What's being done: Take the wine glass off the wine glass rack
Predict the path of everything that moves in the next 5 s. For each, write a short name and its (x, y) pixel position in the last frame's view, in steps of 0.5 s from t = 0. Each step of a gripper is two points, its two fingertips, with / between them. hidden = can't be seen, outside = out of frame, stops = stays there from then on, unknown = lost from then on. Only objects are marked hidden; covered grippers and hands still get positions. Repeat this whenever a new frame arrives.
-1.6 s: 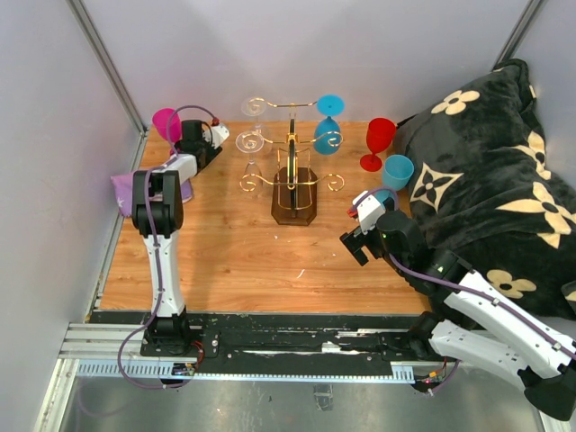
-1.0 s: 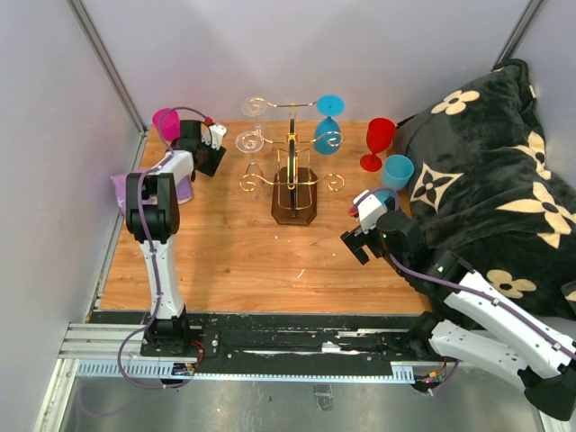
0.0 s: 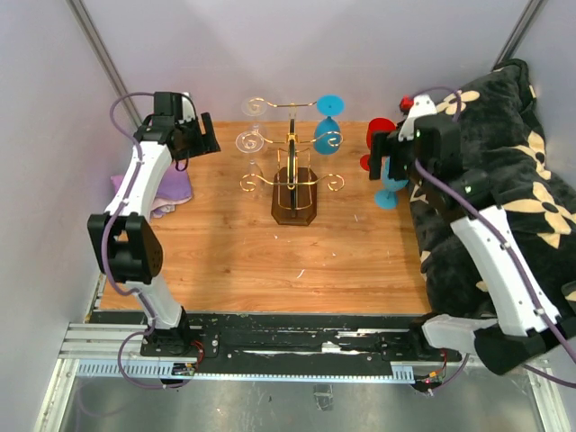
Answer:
blue plastic wine glass: (328, 129) (327, 128) (327, 128) (325, 127) (329, 122) (330, 113) (329, 111) (342, 119) (389, 133) (426, 169) (430, 205)
robot's left gripper: (196, 154)/(219, 148) (196, 140)/(219, 133) (203, 151)/(225, 143) (203, 148)/(225, 140) (203, 148)/(225, 140) (203, 151)/(225, 143) (203, 150)/(224, 142) (201, 149)/(223, 141) (198, 147)/(220, 140) (195, 151)/(218, 144) (198, 157)/(219, 151)
robot's right gripper: (369, 161)/(404, 157) (350, 117)/(369, 125) (342, 101)/(351, 109) (336, 102)/(339, 105) (337, 99)/(338, 99) (342, 84)/(342, 84) (329, 90)/(330, 90) (343, 97)/(343, 97) (372, 110)/(373, 110) (391, 199)/(392, 199) (395, 225)/(395, 225)

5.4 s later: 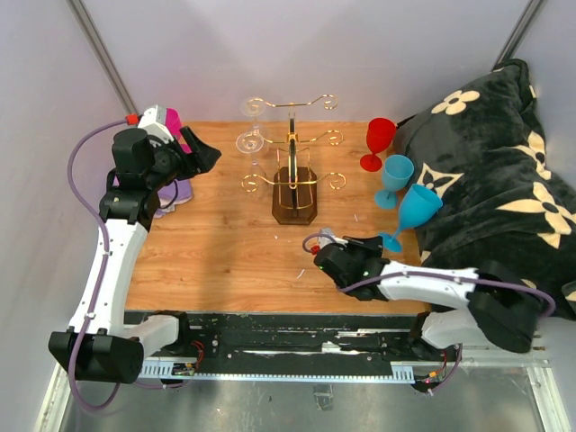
blue plastic wine glass: (413, 214) (407, 223) (404, 223) (405, 227) (397, 229) (385, 232) stops
clear champagne flute: (253, 163) (253, 163) (253, 163) (253, 163) (253, 163) (252, 162) (252, 162) (252, 162) (251, 161) (247, 158) (239, 154)
robot's left gripper: (198, 157)/(219, 151) (197, 157)/(219, 151) (194, 158)/(217, 152) (193, 158)/(216, 152) (189, 159)/(213, 153) (180, 153)/(206, 146) (210, 140)/(227, 132) (232, 140)/(245, 134) (238, 143)/(245, 139) (242, 140)/(245, 139) (241, 133)/(241, 133)
robot's right gripper: (379, 237)/(380, 236) (373, 244)/(373, 244) (374, 240)/(374, 240) (373, 242)/(375, 238) (355, 241)/(358, 235) (332, 255)/(341, 244) (331, 235)/(348, 220) (363, 212)/(383, 200) (371, 207)/(393, 196) stops

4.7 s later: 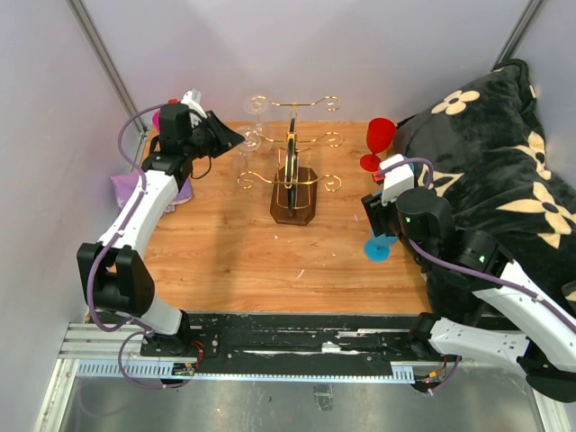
clear champagne flute: (243, 157) (235, 151) (233, 146) (225, 150) (216, 157) (173, 169) (149, 162) (167, 150) (186, 151) (193, 145) (196, 146)
robot's left gripper: (240, 139)/(243, 137) (240, 132)/(241, 132) (246, 127)/(247, 127) (257, 143)/(257, 143) (242, 148)/(242, 148) (195, 161)/(196, 161) (192, 171)/(193, 171) (198, 175)/(198, 175) (211, 178)/(211, 179) (220, 172)/(220, 172) (220, 173)/(221, 173)
robot's right gripper: (372, 206)/(395, 195) (370, 207)/(392, 195) (369, 207)/(392, 195) (369, 207)/(392, 195) (370, 210)/(392, 198) (372, 213)/(395, 200) (357, 220)/(379, 204) (350, 222)/(371, 206) stops

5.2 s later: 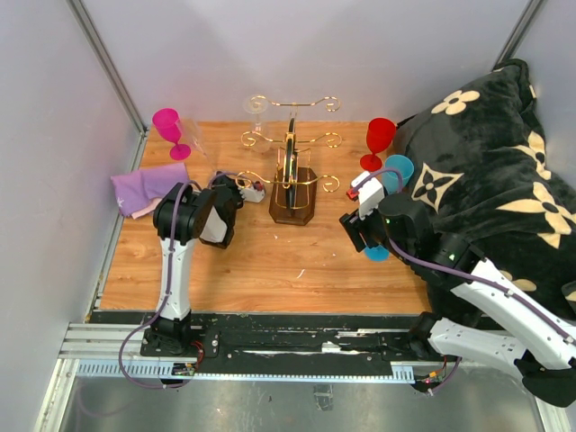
clear champagne flute: (197, 146) (197, 148) (195, 150) (201, 151) (206, 152) (205, 151) (202, 156) (201, 172) (194, 192) (184, 206) (187, 183)
robot's left gripper: (221, 173)/(221, 174) (222, 178)/(223, 178) (224, 180)/(225, 182) (226, 181)/(228, 184) (227, 182)/(229, 186) (229, 181)/(229, 182) (229, 184)/(229, 185) (233, 203)/(233, 203) (232, 221)/(232, 221) (227, 231)/(228, 231) (221, 202)/(221, 202)
robot's right gripper: (347, 226)/(367, 210) (347, 225)/(368, 209) (347, 226)/(368, 210) (347, 225)/(368, 209) (347, 226)/(368, 210) (348, 227)/(368, 211) (347, 227)/(368, 211) (344, 229)/(364, 213) (342, 227)/(362, 211) (333, 223)/(353, 207) (316, 225)/(337, 208)

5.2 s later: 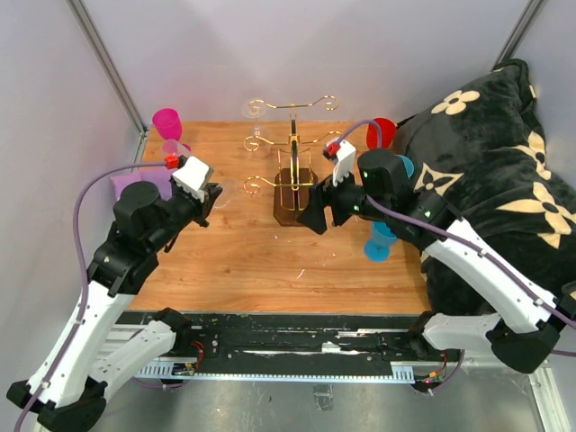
clear champagne flute: (191, 166) (212, 182) (228, 187) (229, 187) (229, 188) (227, 188) (225, 187) (237, 185) (279, 204) (325, 242) (345, 237)
robot's left gripper: (221, 187)/(222, 187) (228, 216)/(229, 217) (235, 229)/(235, 230) (234, 230)/(235, 230) (233, 229)/(234, 230) (231, 224)/(234, 232) (228, 219)/(234, 233) (207, 206)/(217, 222) (195, 160)/(229, 175) (186, 156)/(222, 169) (187, 156)/(223, 170)
robot's right gripper: (298, 218)/(318, 202) (247, 147)/(259, 151) (227, 134)/(236, 154) (218, 140)/(227, 161) (215, 146)/(222, 162) (216, 148)/(222, 161) (216, 147)/(221, 159) (228, 142)/(233, 154) (277, 161)/(288, 157) (317, 223)/(334, 211) (338, 224)/(357, 216)

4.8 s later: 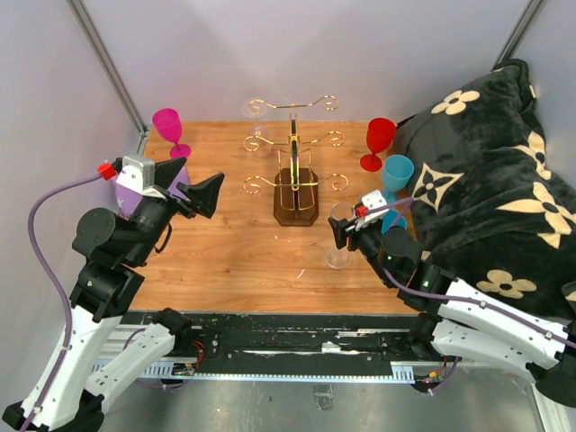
clear champagne flute: (340, 234) (348, 239) stops
robot's left gripper: (187, 157)/(223, 170) (192, 155)/(228, 167) (191, 153)/(228, 164) (191, 138)/(224, 140) (196, 142)/(207, 123) (213, 147)/(233, 144) (236, 143)/(258, 151) (241, 137)/(265, 147) (237, 139)/(262, 148) (244, 126)/(268, 136) (224, 155)/(246, 157)
robot's right gripper: (331, 217)/(350, 207) (339, 221)/(359, 214) (335, 225)/(364, 215) (335, 220)/(367, 207) (355, 212)/(390, 198) (357, 210)/(392, 196) (365, 206)/(402, 191) (371, 203)/(408, 189) (372, 203)/(409, 189) (366, 202)/(403, 187) (367, 200)/(404, 184)

